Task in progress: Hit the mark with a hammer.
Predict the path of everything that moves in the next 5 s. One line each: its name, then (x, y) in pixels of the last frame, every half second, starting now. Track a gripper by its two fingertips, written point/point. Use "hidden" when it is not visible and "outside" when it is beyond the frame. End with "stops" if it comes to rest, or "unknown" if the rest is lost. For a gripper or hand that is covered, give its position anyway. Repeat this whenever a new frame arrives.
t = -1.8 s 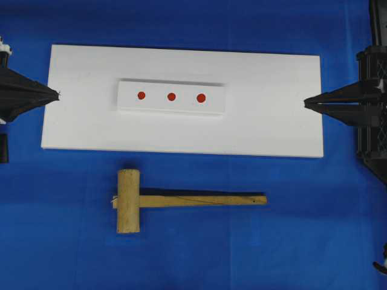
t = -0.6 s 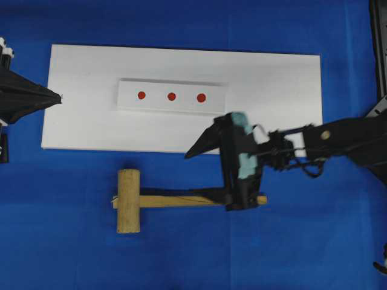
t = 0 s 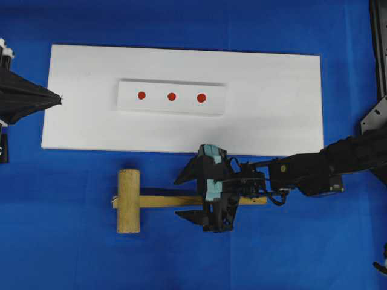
wooden mallet: (189, 201) (189, 201) (193, 198) (197, 194) (201, 173) (202, 128) (193, 107) (185, 93) stops
left gripper: (62, 98)/(62, 103) (62, 98)/(62, 103) (62, 98)/(62, 103) (62, 99)/(62, 103) (62, 99)/(62, 104) (62, 99)/(62, 104) (63, 99)/(63, 104) (63, 99)/(63, 104) (68, 92)/(65, 112) (74, 83)/(68, 123) (122, 85)/(119, 123)
right gripper: (174, 183)/(175, 213) (170, 185)/(172, 213) (170, 190)/(171, 209) (171, 190)/(172, 204) (173, 168)/(175, 183) (175, 122)/(175, 136) (165, 101)/(167, 116) (157, 86)/(164, 103) stops

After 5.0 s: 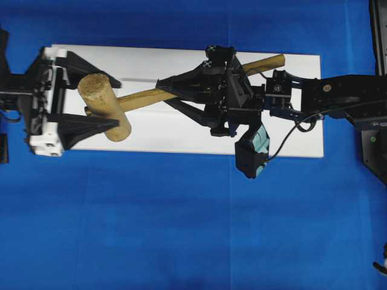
wooden mallet: (184, 91) (184, 91) (183, 92) (182, 95) (181, 100) (180, 105) (182, 107) (188, 107) (195, 107) (204, 97) (204, 80)
left gripper: (122, 85)/(119, 123) (132, 93)/(131, 118) (132, 94)/(131, 119) (131, 96)/(131, 121) (130, 101)/(129, 127) (129, 105)/(127, 132) (121, 105)/(118, 135) (101, 99)/(98, 134) (82, 93)/(78, 132) (52, 92)/(47, 131) (50, 93)/(45, 132)
right gripper: (156, 85)/(163, 101) (155, 87)/(163, 103) (155, 79)/(163, 103) (159, 78)/(164, 105) (166, 87)/(170, 108) (174, 97)/(175, 112) (182, 102)/(181, 113) (190, 101)/(188, 113) (198, 101)/(195, 113) (209, 93)/(205, 105) (209, 77)/(205, 88)

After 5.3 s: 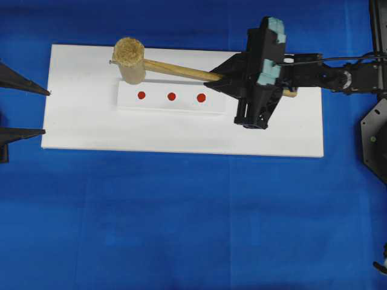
wooden mallet: (204, 76) (203, 98) (216, 91) (229, 85) (237, 98) (248, 86) (271, 81) (271, 103) (268, 95) (256, 92) (213, 110)
right gripper: (208, 72)/(204, 84) (208, 94)/(204, 106) (221, 88)/(216, 100) (233, 82)/(228, 94) (241, 96)/(235, 107) (251, 84)/(245, 95) (275, 80)/(267, 91) (274, 101)/(267, 112) (270, 93)/(263, 104) (259, 91)/(253, 103) (215, 106)/(212, 117)

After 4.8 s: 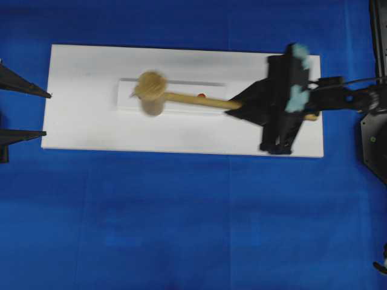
wooden mallet: (225, 104) (195, 118) (183, 122) (182, 121) (182, 120) (181, 120) (179, 121) (181, 118) (183, 116) stops
left gripper: (51, 96)/(47, 134) (55, 96)/(50, 133) (82, 99)/(78, 137) (116, 102)/(113, 142) (130, 106)/(127, 139) (132, 108)/(130, 134) (132, 108)/(130, 133) (133, 108)/(134, 125) (134, 107)/(138, 116) stops
right gripper: (228, 100)/(224, 112) (198, 113)/(195, 124) (185, 117)/(183, 128) (184, 116)/(183, 127) (185, 115)/(183, 126) (184, 114)/(182, 126) (182, 111)/(182, 127) (181, 101)/(181, 127) (181, 91)/(180, 126) (179, 103)/(181, 121) (179, 107)/(180, 121)

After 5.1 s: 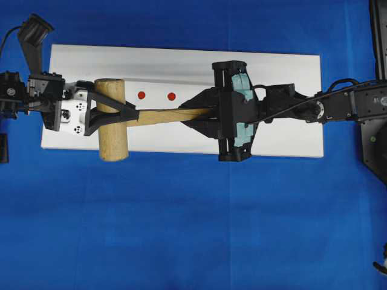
wooden mallet: (184, 115) (184, 115) (202, 118) (218, 123) (207, 163) (199, 187) (191, 207) stops
left gripper: (135, 108)/(139, 114) (134, 102)/(140, 115) (109, 99)/(120, 115) (97, 97)/(100, 116) (97, 86)/(100, 113) (96, 82)/(99, 112) stops
right gripper: (178, 108)/(180, 121) (178, 108)/(180, 121) (196, 110)/(196, 124) (211, 116)/(209, 131) (200, 156)/(200, 171) (192, 180)/(192, 194) (185, 200)/(185, 213) (187, 201)/(187, 214) (186, 201)/(186, 214) (187, 171)/(186, 191) (189, 141)/(185, 169)

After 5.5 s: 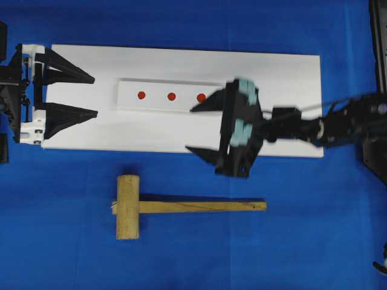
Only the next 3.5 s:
left gripper: (95, 80)/(98, 114) (74, 76)/(74, 114) (56, 74)/(54, 115) (51, 82)/(48, 123) (45, 91)/(42, 130) (43, 94)/(40, 133) stops
right gripper: (190, 111)/(185, 147) (240, 88)/(236, 127) (283, 72)/(279, 113) (292, 81)/(290, 119) (302, 89)/(301, 126) (306, 91)/(305, 128) stops

